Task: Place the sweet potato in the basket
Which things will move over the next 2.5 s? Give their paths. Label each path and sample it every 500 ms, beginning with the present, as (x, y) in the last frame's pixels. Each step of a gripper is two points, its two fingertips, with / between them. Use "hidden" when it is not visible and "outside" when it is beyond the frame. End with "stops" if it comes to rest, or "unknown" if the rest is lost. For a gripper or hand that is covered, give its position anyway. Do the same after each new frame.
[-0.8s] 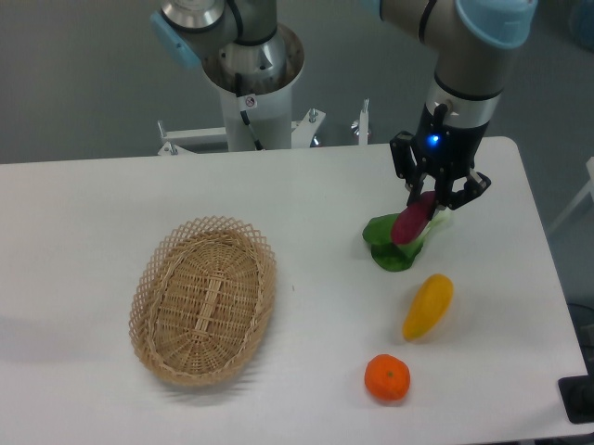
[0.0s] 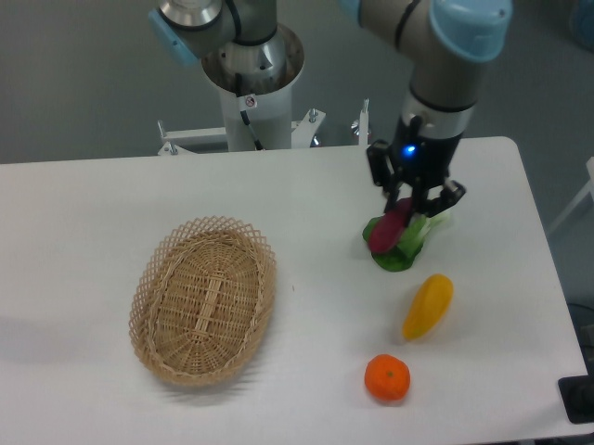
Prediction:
purple sweet potato: (391, 226) (300, 279) (240, 305) (209, 310) stops
gripper: (408, 220)/(389, 209) (321, 274)/(302, 265) (245, 303)/(229, 293) (226, 305)/(211, 293) (222, 300)/(207, 288) (234, 315)/(197, 288)

